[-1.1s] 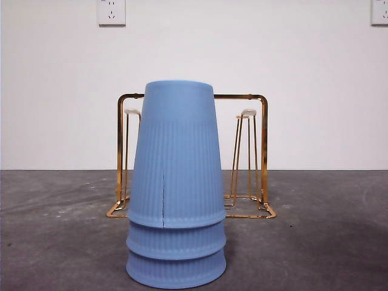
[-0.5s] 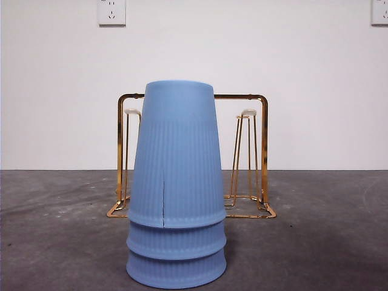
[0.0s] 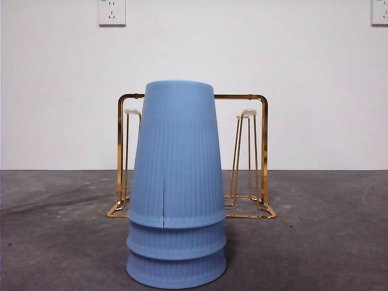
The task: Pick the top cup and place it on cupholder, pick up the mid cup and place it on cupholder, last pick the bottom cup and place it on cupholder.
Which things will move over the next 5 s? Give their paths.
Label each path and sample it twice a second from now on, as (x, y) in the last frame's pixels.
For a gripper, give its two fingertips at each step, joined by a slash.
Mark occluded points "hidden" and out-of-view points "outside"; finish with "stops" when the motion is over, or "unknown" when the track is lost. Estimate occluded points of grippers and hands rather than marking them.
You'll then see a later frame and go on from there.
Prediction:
blue ribbed cup with a crack: (178, 156) (178, 156) (178, 156) (178, 156) (178, 156) (178, 156) (178, 156) (178, 156) (178, 156) (182, 121) (200, 14)
black gripper: outside outside outside outside outside outside outside (135, 16)/(207, 71) (143, 84)/(214, 109) (156, 68)/(221, 82) outside

